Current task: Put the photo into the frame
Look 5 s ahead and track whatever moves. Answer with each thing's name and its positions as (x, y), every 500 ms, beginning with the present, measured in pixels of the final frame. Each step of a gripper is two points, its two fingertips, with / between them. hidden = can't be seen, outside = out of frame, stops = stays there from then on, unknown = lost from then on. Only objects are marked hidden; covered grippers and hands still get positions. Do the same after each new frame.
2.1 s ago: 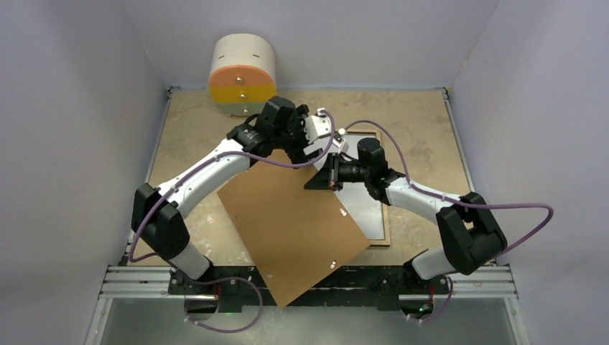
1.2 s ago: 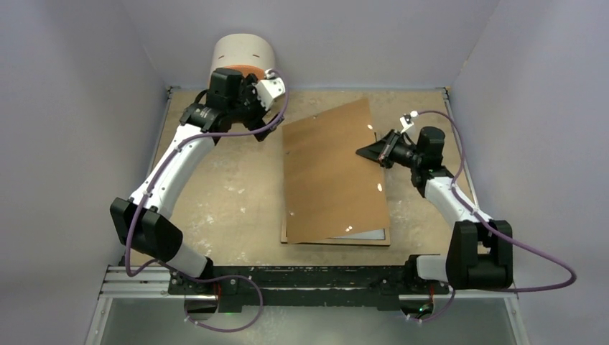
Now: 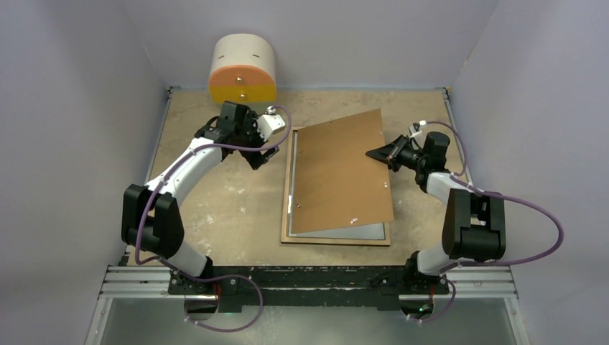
brown backing board: (340, 176) (338, 177) (336, 178) (331, 180) (327, 182) stops
robot's left gripper: (252, 137)/(267, 161) (252, 138)/(267, 161) (252, 140)/(267, 163) (252, 147)/(266, 169) (252, 147)/(266, 170) (251, 148)/(265, 171) (251, 150)/(265, 172) (251, 150)/(265, 172) (251, 150)/(265, 173) (262, 177)/(273, 191) (268, 189)/(274, 196)
robot's right gripper: (367, 153)/(367, 153) (362, 155)/(362, 155) (362, 158)/(362, 158) (354, 161)/(354, 161) (347, 164)/(364, 176) (341, 167)/(363, 174) (342, 170)/(367, 173) (346, 172)/(372, 173) (336, 168)/(361, 169) (298, 188)/(311, 187) (282, 206)/(292, 204)

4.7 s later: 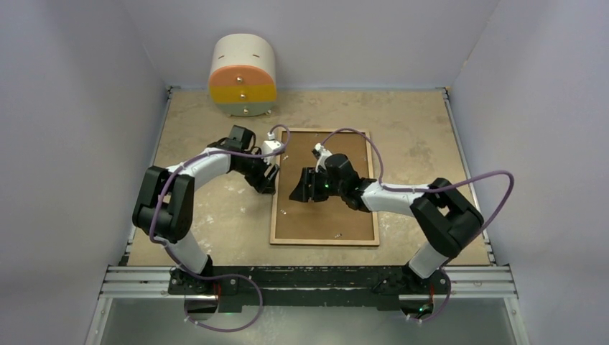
robot's right gripper: (290, 197)/(301, 196) (278, 208)/(287, 206) (275, 211)/(282, 209) (275, 211)/(282, 209) (275, 213)/(282, 212) (272, 214)/(279, 213) (272, 211)/(279, 210) (278, 216)/(283, 215) (276, 214)/(280, 213) stops

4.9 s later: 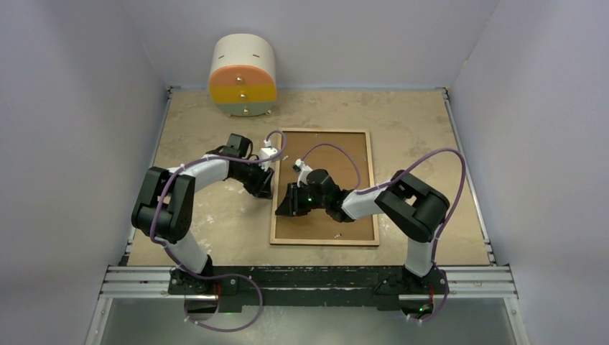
robot's left gripper: (268, 193)/(272, 196) (268, 193)/(271, 196) (270, 196)/(273, 199) (270, 196)/(273, 199) (270, 197)/(273, 199) (271, 197)/(273, 199) (271, 197)/(274, 199) (271, 197)/(273, 200) (264, 162)/(272, 169) (272, 163)/(277, 166) (274, 164)/(278, 166)
robot's right gripper: (276, 212)/(280, 211) (274, 211)/(278, 210) (278, 210)/(282, 211) (277, 212)/(281, 212) (275, 210)/(279, 211) (278, 212)/(283, 213) (274, 212)/(279, 214) (273, 209)/(278, 210) (288, 156)/(295, 158) (292, 155)/(299, 157) (286, 151)/(292, 153)

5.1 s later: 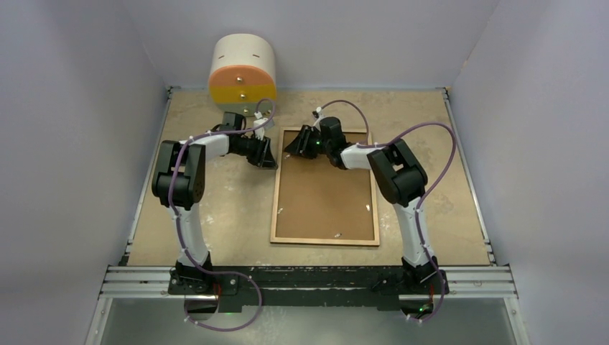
robot's left gripper: (274, 164)/(278, 166) (275, 164)/(278, 166) (275, 165)/(278, 166) (275, 165)/(278, 166) (275, 165)/(278, 166) (275, 165)/(278, 166) (274, 166)/(276, 167) (266, 185)/(270, 189) (277, 201)/(279, 207) (280, 191)/(282, 213) (236, 141)/(247, 153)
robot's right gripper: (285, 151)/(291, 153) (281, 150)/(287, 152) (283, 147)/(291, 151) (284, 152)/(289, 154) (281, 155)/(286, 156) (280, 155)/(284, 156) (282, 149)/(292, 152) (361, 132)/(378, 145) (339, 132)/(356, 142) (322, 129)/(343, 136) (363, 180)/(385, 193)

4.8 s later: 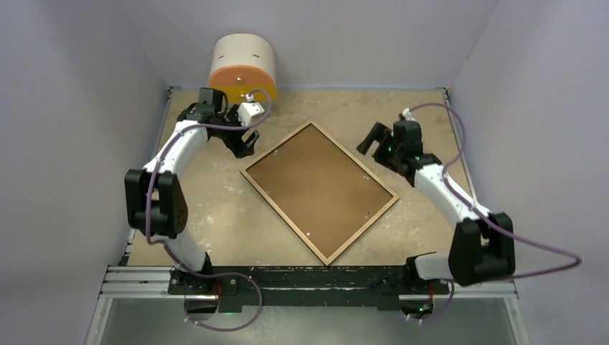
brown backing board: (320, 189) (320, 189) (316, 193) (317, 200) stops
wooden picture frame: (320, 189) (320, 189) (316, 193) (317, 200) stops
robot's left gripper: (243, 136)/(254, 153) (237, 147)/(248, 157) (239, 165)/(247, 177) (247, 193)/(250, 206) (251, 197)/(254, 201) (252, 199)/(254, 200) (252, 199)/(254, 200) (252, 199)/(253, 200) (252, 199)/(253, 200) (250, 198)/(251, 199) (239, 197)/(242, 200)
robot's right gripper: (358, 147)/(379, 159) (363, 204)/(384, 218) (360, 191)/(380, 206) (364, 155)/(382, 167) (290, 178)/(303, 179) (258, 202)/(266, 200) (254, 203)/(262, 201) (253, 205)/(259, 203) (252, 206)/(257, 205) (257, 194)/(267, 192) (356, 152)/(375, 163)

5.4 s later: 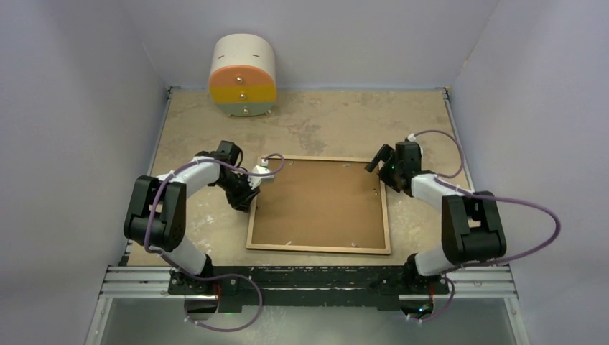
brown backing board: (319, 203) (322, 190) (322, 190) (322, 190) (318, 191) stops
wooden picture frame: (319, 203) (322, 190) (322, 190) (322, 190) (318, 191) stops
robot's left gripper: (247, 206)/(249, 211) (260, 221)/(261, 240) (243, 150)/(252, 169) (251, 157)/(257, 164) (250, 184)/(253, 191) (251, 211)/(252, 219) (259, 201)/(261, 205) stops
robot's right gripper: (366, 168)/(385, 181) (343, 132)/(363, 142) (368, 150)/(390, 163) (360, 206)/(379, 221) (355, 186)/(373, 200) (357, 166)/(376, 178) (306, 180)/(320, 184) (267, 190)/(278, 192) (263, 194)/(272, 196) stops

